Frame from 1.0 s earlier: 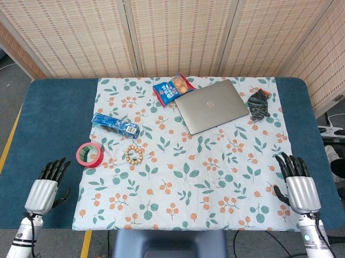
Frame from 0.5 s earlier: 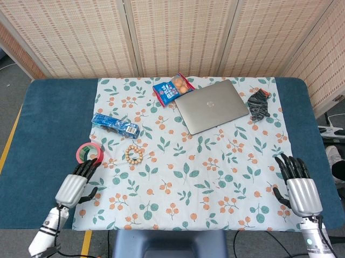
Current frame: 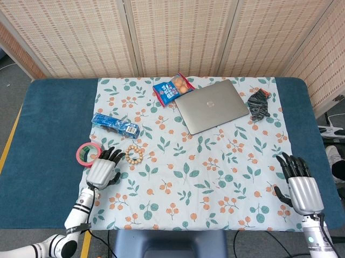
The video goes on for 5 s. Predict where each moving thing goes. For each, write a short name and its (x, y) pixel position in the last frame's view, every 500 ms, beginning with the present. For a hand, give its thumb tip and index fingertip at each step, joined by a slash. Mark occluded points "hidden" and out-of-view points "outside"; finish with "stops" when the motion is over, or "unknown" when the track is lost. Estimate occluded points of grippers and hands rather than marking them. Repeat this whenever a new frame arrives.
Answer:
wooden bead bracelet: (134, 155) (134, 155) (128, 157) (121, 152) (116, 140) (126, 133) (121, 136) (119, 138) (120, 139) (122, 140) (125, 144)
left robot hand: (120, 173)/(125, 153) (132, 168)/(135, 155) (129, 164)/(130, 155) (123, 153)/(125, 149) (114, 136)/(120, 141) (121, 128)/(130, 135) (117, 132)/(129, 139) (116, 134)/(130, 140) (118, 134)/(131, 141) (120, 135)/(133, 143) (124, 140)/(138, 149)
right robot hand: (275, 187)/(277, 156) (275, 188)/(276, 157) (275, 189)/(276, 158) (275, 189)/(275, 158) (274, 190)/(274, 159) (272, 192)/(271, 160) stops

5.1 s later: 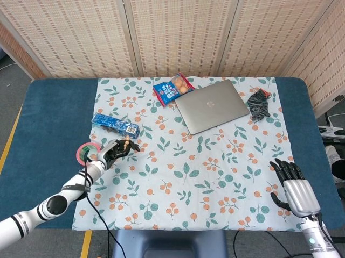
wooden bead bracelet: (126, 145) (125, 145) (125, 144) (125, 146) (127, 147) (129, 149) (132, 151) (131, 152) (131, 156) (135, 161) (136, 161)
left robot hand: (125, 141)/(140, 150) (125, 141)/(139, 149) (126, 139)/(138, 146) (125, 141)/(139, 148) (126, 141)/(140, 149) (128, 144)/(142, 151) (130, 147)/(146, 154) (131, 149)/(147, 155) (130, 156)/(143, 157) (129, 168)/(140, 158) (116, 174)/(123, 155)

